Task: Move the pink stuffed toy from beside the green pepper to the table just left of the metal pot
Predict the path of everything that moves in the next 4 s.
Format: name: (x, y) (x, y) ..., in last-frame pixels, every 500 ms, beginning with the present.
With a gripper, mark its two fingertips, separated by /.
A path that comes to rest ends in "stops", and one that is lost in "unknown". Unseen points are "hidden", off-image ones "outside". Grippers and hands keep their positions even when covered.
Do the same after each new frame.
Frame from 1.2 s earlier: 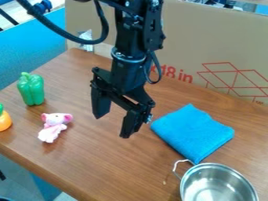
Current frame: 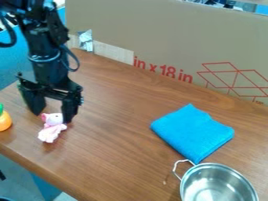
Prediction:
pink stuffed toy: (54, 127) (54, 127) (54, 127) (55, 124) (74, 122) (121, 145) (133, 152) (131, 152) (131, 160)
black robot gripper: (37, 115)/(67, 123) (38, 127)/(66, 133) (39, 140)/(65, 144) (42, 137)/(53, 139) (61, 137)/(68, 139) (106, 160)/(112, 163) (116, 160)/(127, 166) (109, 144)/(127, 154) (92, 121)/(121, 132)

